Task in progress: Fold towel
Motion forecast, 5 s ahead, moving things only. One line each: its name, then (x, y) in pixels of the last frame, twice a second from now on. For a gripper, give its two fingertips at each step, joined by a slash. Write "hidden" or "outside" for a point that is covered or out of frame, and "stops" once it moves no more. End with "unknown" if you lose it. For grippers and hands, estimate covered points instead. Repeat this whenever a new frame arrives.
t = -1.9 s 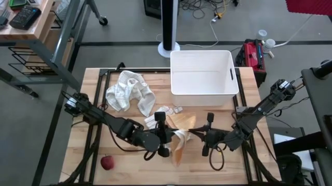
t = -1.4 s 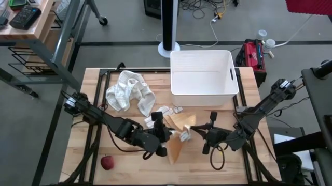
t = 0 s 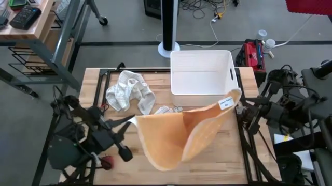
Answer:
orange checked towel: (183, 131) (183, 125) (186, 132) (190, 146) (195, 160) (200, 166) (201, 167) (200, 166) (196, 163) (190, 160) (186, 159)
robot's left gripper: (136, 115)/(136, 115) (126, 110)/(126, 110) (127, 130)/(127, 130) (119, 158)/(119, 158) (125, 184)/(125, 184) outside (137, 184)/(137, 184) (142, 172)/(142, 172) (136, 163)/(136, 163) (127, 157)/(127, 157) (124, 153)/(125, 153)
robot's right gripper: (237, 97)/(237, 97) (242, 87)/(242, 87) (240, 98)/(240, 98) (256, 124)/(256, 124) (282, 155)/(282, 155) (285, 185)/(285, 185) (269, 177)/(269, 177) (244, 151)/(244, 151) (237, 136)/(237, 136) (239, 133)/(239, 133) (237, 129)/(237, 129)

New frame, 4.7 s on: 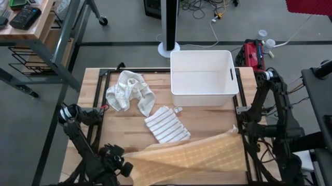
orange checked towel: (187, 159) (185, 159) (184, 159) (183, 158) (180, 158) (177, 159) (177, 160) (178, 157) stops
robot's left gripper: (123, 157)/(123, 157) (123, 152)/(126, 154) (137, 170)/(140, 175) (146, 168)/(148, 171) (132, 153)/(134, 155) (132, 150)/(133, 151) (133, 150)/(135, 150) (136, 153)/(137, 154) (128, 154)/(129, 155) (129, 166)/(130, 167) (131, 181)/(132, 182)
robot's right gripper: (239, 132)/(239, 132) (236, 130)/(236, 129) (235, 131)/(235, 126) (238, 151)/(237, 146) (230, 161)/(228, 155) (231, 184)/(226, 176) (225, 182)/(221, 177) (225, 159)/(225, 159) (235, 157)/(234, 154) (233, 167)/(229, 158) (229, 158)/(228, 156)

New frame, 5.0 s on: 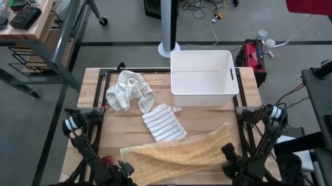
orange checked towel: (178, 157) (179, 157) (179, 157) (179, 156) (179, 154) (178, 153) (178, 152) (179, 153) (183, 160) (194, 167) (189, 158)
robot's left gripper: (131, 181)/(132, 182) (151, 181)/(151, 182) (150, 181)/outside (148, 179)/(149, 182) (142, 168)/(142, 168) (145, 171)/(145, 174) (138, 172)/(140, 178) (131, 172)/(131, 172) (128, 176)/(128, 176) (127, 185)/(127, 185) (121, 176)/(121, 177)
robot's right gripper: (229, 158)/(228, 156) (229, 157)/(229, 157) (229, 157)/(229, 157) (229, 158)/(229, 158) (229, 157)/(229, 157) (229, 157)/(229, 157) (230, 158)/(230, 158) (232, 155)/(232, 155) (240, 157)/(240, 157) (246, 158)/(246, 158) (242, 149)/(242, 149)

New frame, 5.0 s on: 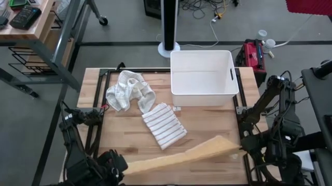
orange checked towel: (189, 158) (184, 168) (184, 169) (181, 164) (172, 153) (166, 146) stops
robot's left gripper: (121, 176)/(121, 177) (116, 172)/(116, 172) (114, 180)/(114, 180) (116, 166)/(116, 166) (118, 142)/(118, 142) (115, 136)/(117, 137) (156, 141)/(157, 142) (180, 132)/(180, 133) (189, 130)/(189, 131) (186, 128)/(186, 128) (175, 126)/(175, 126)
robot's right gripper: (242, 149)/(242, 149) (248, 170)/(248, 170) (245, 173)/(245, 173) (231, 153)/(231, 152) (223, 135)/(223, 134) (224, 136)/(223, 130) (219, 136)/(219, 131) (213, 137)/(214, 132) (212, 134)/(213, 129) (210, 130)/(211, 127) (211, 135)/(212, 135)

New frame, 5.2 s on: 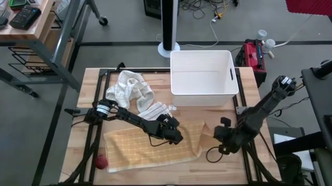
orange checked towel: (164, 146) (164, 148) (164, 151) stops
white striped towel: (161, 123) (161, 125) (161, 128) stops
robot's left gripper: (175, 126)/(175, 126) (175, 133)/(175, 133) (176, 136)/(176, 136) (190, 139)/(190, 139) (190, 136)/(190, 136) (190, 136)/(190, 136) (190, 139)/(190, 139) (188, 143)/(188, 143) (194, 148)/(194, 148) (190, 135)/(190, 135) (186, 130)/(186, 130)
robot's right gripper: (214, 138)/(214, 138) (226, 131)/(226, 131) (224, 135)/(225, 132) (216, 143)/(215, 137) (207, 148)/(205, 142) (199, 146)/(198, 142) (190, 134)/(190, 134) (184, 127)/(184, 127) (193, 127)/(193, 127) (208, 136)/(208, 136) (203, 152)/(203, 148)

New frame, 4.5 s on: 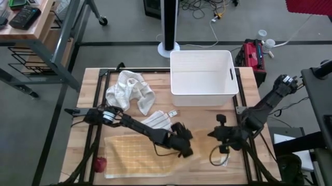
orange checked towel: (162, 152) (162, 152) (162, 152) (165, 150) (167, 148) (168, 147) (169, 148) (169, 148) (164, 152) stops
robot's left gripper: (190, 135)/(190, 135) (186, 130)/(186, 130) (185, 131)/(185, 131) (184, 131)/(184, 131) (181, 139)/(181, 139) (171, 141)/(171, 141) (171, 142)/(171, 142) (170, 142)/(170, 142) (166, 143)/(166, 143) stops
robot's right gripper: (208, 136)/(208, 136) (203, 152)/(203, 148) (192, 152)/(193, 143) (203, 135)/(203, 135) (215, 128)/(215, 128) (219, 127)/(219, 127) (220, 137)/(221, 131) (224, 140)/(225, 132) (218, 145)/(219, 138) (216, 140)/(216, 136) (222, 130)/(222, 130)

